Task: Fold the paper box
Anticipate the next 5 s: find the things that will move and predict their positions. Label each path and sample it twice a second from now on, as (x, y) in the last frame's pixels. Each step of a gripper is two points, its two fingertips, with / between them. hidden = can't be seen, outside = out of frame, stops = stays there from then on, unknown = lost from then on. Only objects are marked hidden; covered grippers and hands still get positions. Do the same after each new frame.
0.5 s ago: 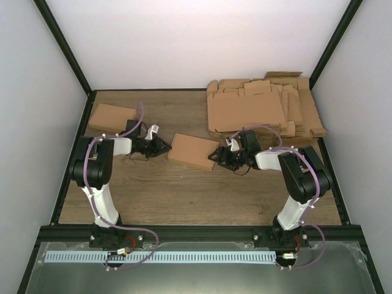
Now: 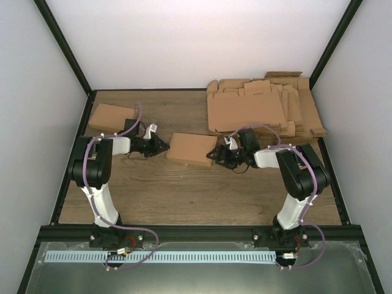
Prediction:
folded brown cardboard box: (192, 149) (190, 143) (188, 138) (186, 133) (183, 128) (179, 126) (175, 125) (157, 122) (127, 117) (111, 112) (108, 109)
robot's left gripper: (167, 147)/(168, 147) (161, 150)/(170, 144) (157, 140)/(167, 131) (167, 146)/(174, 135) (173, 141)/(177, 129) (174, 142)/(177, 130) (174, 138)/(176, 132) (149, 127)/(150, 122) (111, 125)/(111, 119) (104, 116)/(103, 110) (104, 116)/(103, 110)
robot's right gripper: (207, 156)/(216, 161) (207, 154)/(211, 157) (207, 147)/(210, 150) (207, 138)/(209, 141) (201, 137)/(203, 141) (195, 137)/(197, 142) (192, 138)/(195, 144) (192, 137)/(198, 147) (199, 136)/(205, 143) (202, 135)/(209, 142) (204, 134)/(211, 140)

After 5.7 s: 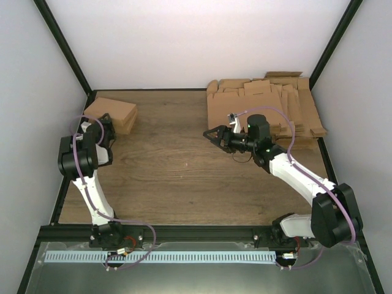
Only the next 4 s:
robot's left gripper: (107, 118)/(105, 113) (108, 124)/(105, 113) (105, 133)/(101, 115) (102, 133)/(107, 114) (121, 135)/(143, 131) (105, 126)/(127, 122) (101, 128)/(124, 124) (106, 138)/(128, 135) (110, 136)/(131, 134)
robot's right gripper: (204, 133)/(211, 140) (204, 133)/(211, 140) (204, 133)/(212, 140) (222, 129)/(239, 130) (241, 141)/(263, 138) (259, 135)/(282, 136) stops

